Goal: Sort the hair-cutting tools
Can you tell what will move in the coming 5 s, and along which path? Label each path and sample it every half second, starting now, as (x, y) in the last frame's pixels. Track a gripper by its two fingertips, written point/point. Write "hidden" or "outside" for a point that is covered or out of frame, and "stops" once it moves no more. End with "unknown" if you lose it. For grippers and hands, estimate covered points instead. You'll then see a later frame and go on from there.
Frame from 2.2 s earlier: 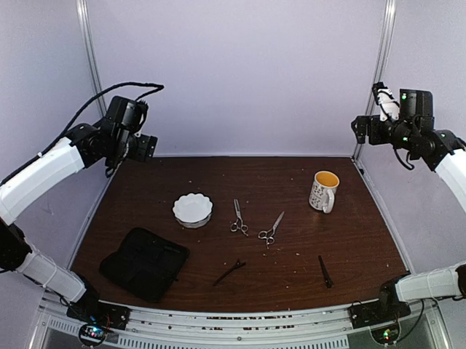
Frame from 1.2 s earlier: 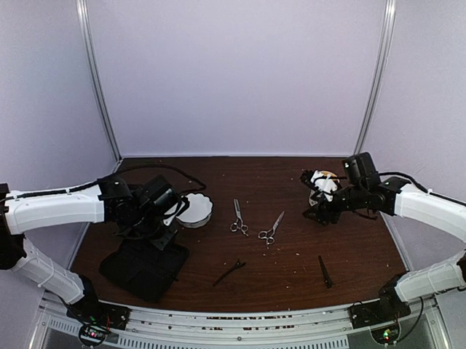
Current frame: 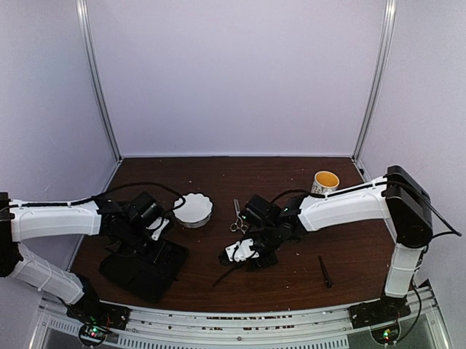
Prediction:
black zip tool case: (144, 264) (144, 264) (147, 264) (160, 263) (173, 262) (186, 259) (189, 256) (190, 255) (190, 255) (192, 256) (196, 255)
black hair clip: (229, 272) (233, 269) (240, 263) (258, 245) (275, 228) (284, 220) (284, 220) (278, 226) (264, 239) (239, 255) (224, 254)
left gripper: (157, 265)/(147, 260) (141, 251)/(129, 250) (134, 245)/(122, 246) (159, 251)/(147, 250) (184, 256)/(172, 254) (190, 262)/(179, 258) (168, 271)/(159, 267) (156, 270)/(148, 266) (150, 268)/(143, 264) (152, 274)/(146, 271) (157, 279)/(150, 276)
right gripper: (240, 264)/(250, 270) (243, 263)/(248, 266) (250, 259)/(254, 260) (269, 243)/(272, 246) (288, 228)/(291, 231) (297, 221)/(300, 224) (298, 221)/(300, 224) (293, 227)/(295, 230) (278, 239)/(281, 242) (251, 253)/(254, 256) (236, 252)/(239, 255)

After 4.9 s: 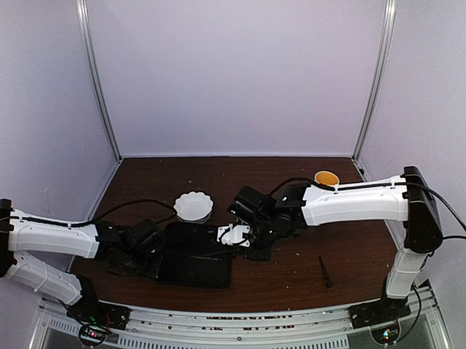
black hair clip: (224, 252) (226, 260) (218, 260) (208, 260) (205, 259) stops
black hair clip: (325, 272) (325, 272) (325, 272) (325, 272) (325, 272) (325, 272) (325, 272) (318, 275) (299, 281) hidden hidden
left gripper: (156, 277)/(149, 274) (159, 285)/(152, 281) (160, 287)/(152, 283) (158, 288)/(151, 284) (157, 287)/(150, 283) (159, 276)/(152, 272) (168, 261)/(160, 256) (175, 259)/(166, 254) (170, 258)/(161, 254) (169, 258)/(160, 254) (164, 255)/(155, 250)
right gripper: (235, 250)/(238, 253) (237, 257)/(240, 261) (228, 259)/(231, 263) (216, 262)/(219, 266) (212, 261)/(215, 267) (251, 254)/(256, 261) (312, 252)/(319, 258) (313, 269)/(323, 273) (291, 269)/(301, 272) (301, 284)/(314, 292) (297, 287)/(309, 295)

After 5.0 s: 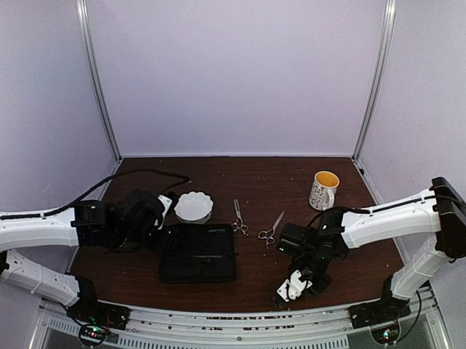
black hair clip: hidden hidden (286, 279) (286, 279) (286, 279) (285, 279) (277, 275) (262, 267) (182, 247) (155, 225) (156, 233)
left gripper: (164, 255)/(155, 250) (162, 257)/(153, 252) (174, 257)/(165, 252) (256, 258)/(248, 257) (292, 271)/(284, 271) (287, 290)/(281, 288) (277, 285)/(271, 284) (262, 277)/(256, 275) (180, 257)/(176, 254) (149, 237)/(145, 235) (148, 246)/(144, 243)
right gripper: (298, 286)/(310, 295) (281, 288)/(288, 293) (288, 256)/(296, 259) (315, 207)/(330, 217) (315, 196)/(330, 209) (315, 197)/(330, 210) (315, 198)/(330, 211) (315, 201)/(331, 212) (291, 238)/(307, 242) (234, 270)/(246, 274) (227, 275)/(233, 279)

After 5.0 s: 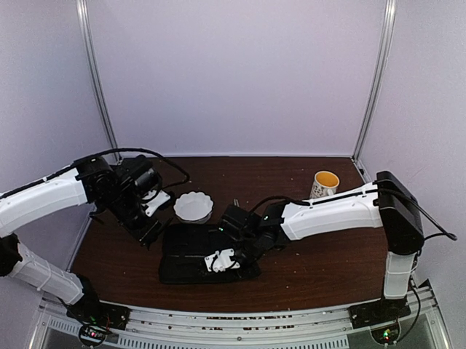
black zip tool case: (198, 253) (211, 263) (221, 270) stops
black hair clip: (205, 257) (216, 265) (226, 272) hidden hidden hidden hidden hidden (226, 272) stops
black hair clip: (157, 234) (171, 259) (189, 284) (200, 290) (206, 293) (206, 294) (207, 293) (222, 285) (218, 279) (204, 279) (212, 281)
left gripper: (149, 246)/(144, 244) (160, 269)/(155, 267) (176, 292)/(171, 290) (187, 299)/(183, 295) (193, 302)/(189, 298) (192, 302)/(188, 299) (193, 301)/(189, 297) (209, 293)/(205, 290) (205, 286)/(202, 283) (189, 287)/(185, 283) (197, 289)/(193, 285)
right gripper: (226, 276)/(232, 279) (248, 282)/(253, 286) (263, 285)/(267, 289) stops

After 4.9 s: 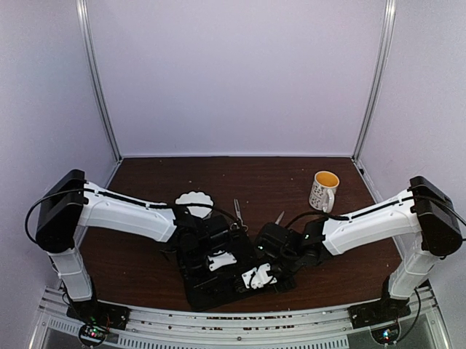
black hair clip: (211, 281) (218, 280) stops
silver pointed scissors: (272, 230) (272, 230) (272, 230) (272, 230) (272, 230) (272, 230) (278, 231) (280, 231) (280, 231) (280, 232) (285, 240)
left gripper: (197, 289)/(192, 285) (203, 288)/(197, 283) (182, 254)/(176, 249) (203, 192)/(195, 189) (200, 200)/(192, 196) (199, 203)/(191, 198) (200, 203)/(193, 199) (201, 204)/(194, 199) stops
right gripper: (264, 286)/(268, 289) (264, 286)/(268, 289) (266, 274)/(279, 278) (259, 222)/(277, 229) (259, 229)/(273, 235) (261, 234)/(273, 239) (275, 233)/(282, 236) (277, 231)/(284, 234) (274, 229)/(282, 232) (274, 229)/(281, 232) (280, 239)/(285, 241)

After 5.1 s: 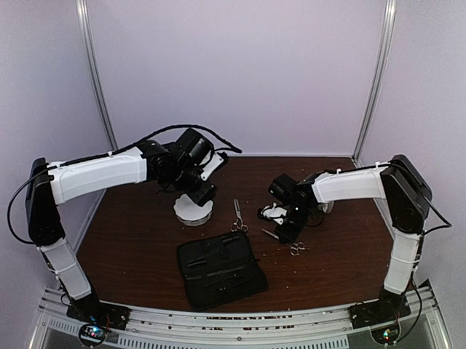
silver pointed scissors: (285, 241) (286, 231) (272, 234) (257, 242) (251, 250) (249, 252) (240, 254) (232, 257) stops
left gripper: (203, 207)/(196, 203) (200, 209)/(192, 205) (183, 233)/(175, 228) (179, 251)/(172, 248) stops
right gripper: (281, 240)/(285, 242) (282, 230)/(287, 232) (272, 234)/(277, 237) (264, 244)/(268, 248) (258, 251)/(262, 255) (256, 254)/(260, 257) (247, 256)/(251, 260) (238, 260)/(242, 264) (231, 262)/(236, 267) (236, 248)/(245, 252) (240, 251)/(248, 255)

